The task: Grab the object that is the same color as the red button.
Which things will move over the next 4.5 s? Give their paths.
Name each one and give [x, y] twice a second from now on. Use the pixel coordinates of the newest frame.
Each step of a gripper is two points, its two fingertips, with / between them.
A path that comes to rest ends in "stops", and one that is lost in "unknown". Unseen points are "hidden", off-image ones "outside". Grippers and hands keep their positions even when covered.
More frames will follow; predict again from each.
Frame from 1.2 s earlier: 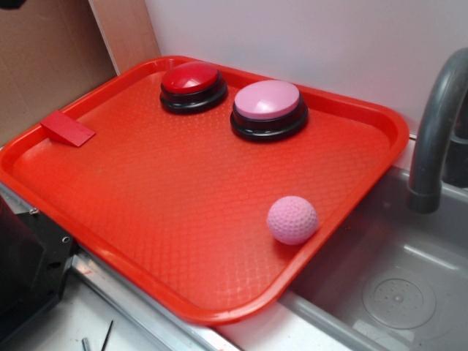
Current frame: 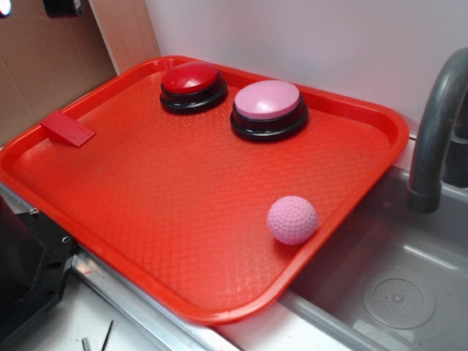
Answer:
red wedge block: [67, 129] [67, 129] [67, 129] [67, 129] [67, 128] [68, 127] [75, 123] [82, 118] [92, 104] [70, 70]
robot's right gripper: [2, 16]/[63, 17] [1, 15]/[63, 16] [44, 87]/[95, 79] [32, 117]/[72, 94] [10, 126]/[54, 102] [35, 130]/[79, 112] [44, 131]/[80, 116] [52, 132]/[82, 119] [72, 104]/[108, 91] [52, 63]/[97, 53]

